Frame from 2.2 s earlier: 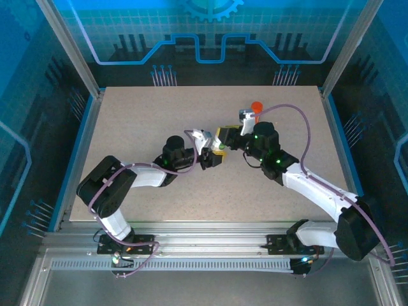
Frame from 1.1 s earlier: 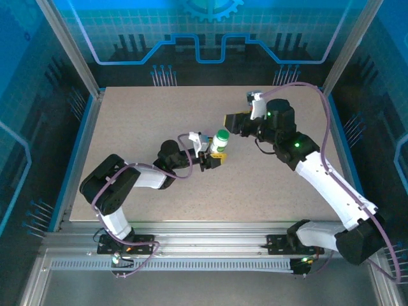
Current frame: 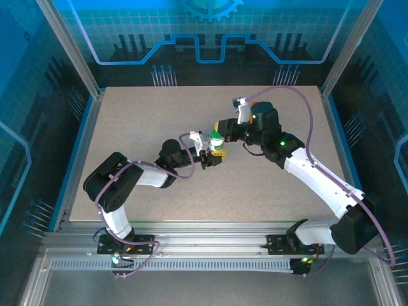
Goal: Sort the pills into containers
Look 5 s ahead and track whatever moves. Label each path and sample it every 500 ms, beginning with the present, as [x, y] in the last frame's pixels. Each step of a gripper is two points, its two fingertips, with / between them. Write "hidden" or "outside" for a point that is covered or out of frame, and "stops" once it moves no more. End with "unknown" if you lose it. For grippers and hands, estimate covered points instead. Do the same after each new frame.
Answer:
robot's right gripper: [216, 125]/[217, 125] [214, 128]/[223, 126] [211, 133]/[222, 130] [214, 131]/[217, 130] [217, 127]/[217, 127] [227, 126]/[228, 126] [226, 126]/[226, 126] [215, 132]/[220, 129] [211, 133]/[217, 130] stops

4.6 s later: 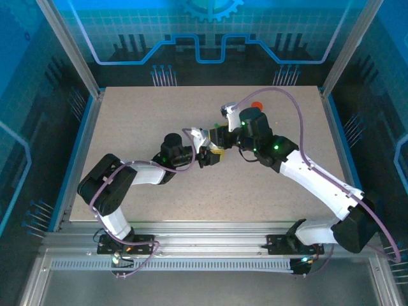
white pill bottle with green cap: [217, 137] [218, 136] [218, 136] [218, 139] [215, 145] [213, 146] [212, 144] [209, 143] [206, 142] stops
robot's left gripper: [220, 144]/[224, 152] [221, 142]/[225, 151] [220, 143]/[224, 152] [220, 144]/[224, 153] [215, 152]/[219, 161] [209, 156]/[214, 163] [204, 157]/[211, 161] [198, 158]/[206, 161] [197, 156]/[205, 159] [196, 153]/[204, 156] [195, 153]/[203, 157]
robot's right gripper: [210, 132]/[216, 129] [209, 131]/[217, 127] [207, 129]/[216, 125] [202, 129]/[211, 126] [218, 118]/[227, 114] [226, 135]/[236, 130] [232, 139]/[241, 134] stops

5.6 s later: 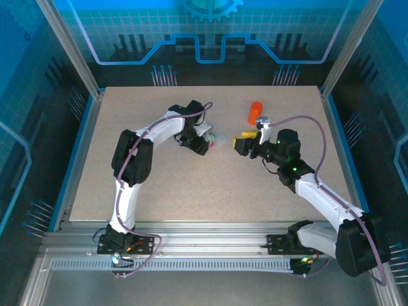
robot's left gripper: [194, 150]/[202, 154] [192, 150]/[200, 155] [192, 150]/[199, 156] [190, 149]/[197, 155] [191, 150]/[198, 156] [190, 148]/[197, 155] [189, 148]/[196, 155] [188, 147]/[195, 154] [190, 144]/[197, 151] [189, 150]/[196, 156] [187, 146]/[194, 152]

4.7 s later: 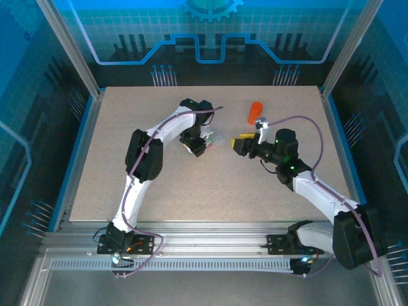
robot's right gripper: [232, 139]/[240, 136] [231, 140]/[239, 137] [231, 140]/[239, 137] [230, 142]/[238, 139] [223, 144]/[231, 145] [213, 136]/[220, 138] [214, 138]/[215, 138] [212, 139]/[213, 139] [211, 136]/[211, 137] stops

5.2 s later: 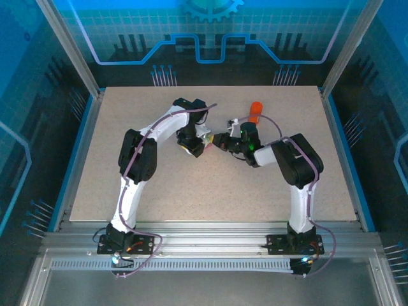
white pill bottle with green cap: [198, 144] [199, 141] [201, 144] [200, 143] [198, 145] [201, 141] [206, 139] [210, 145] [208, 149] [211, 154] [210, 154]
robot's left gripper: [188, 151]/[196, 156] [188, 146]/[196, 152] [189, 150]/[196, 156] [189, 147]/[196, 153] [187, 153]/[194, 159] [190, 148]/[197, 154] [201, 145]/[207, 151] [212, 152]/[214, 163] [215, 150]/[216, 162] [218, 157]/[217, 169] [218, 159]/[217, 171]
robot's right gripper: [210, 139]/[210, 140] [223, 140]/[223, 140] [226, 144]/[227, 144] [225, 144]/[227, 145] [225, 145]/[227, 146] [226, 144]/[229, 143] [228, 139]/[234, 137] [223, 143]/[227, 136] [216, 156]/[217, 140] [208, 158]/[209, 143] [210, 156]/[210, 149]

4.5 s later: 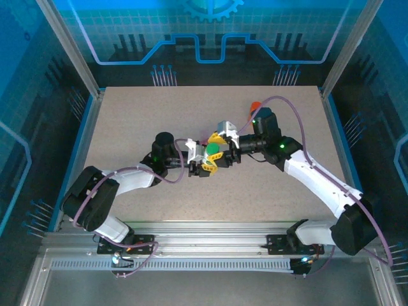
white pill bottle with green cap: [211, 154] [210, 154] [217, 149] [233, 138] [242, 136] [239, 132] stops
robot's left gripper: [218, 157]/[217, 169] [218, 159]/[217, 171] [219, 148]/[219, 172] [202, 136]/[214, 156] [182, 129]/[202, 138] [185, 132]/[204, 140] [186, 127]/[206, 134] [207, 111]/[225, 113] [222, 118]/[236, 116] [227, 123]/[238, 121] [228, 126]/[238, 124]
robot's right gripper: [208, 158]/[209, 143] [210, 156]/[210, 149] [210, 153]/[211, 146] [233, 133]/[238, 129] [242, 131]/[248, 130] [236, 122]/[247, 121] [239, 116]/[254, 117] [249, 114]/[262, 115] [247, 121]/[258, 123] [244, 120]/[253, 121] [245, 124]/[252, 125]

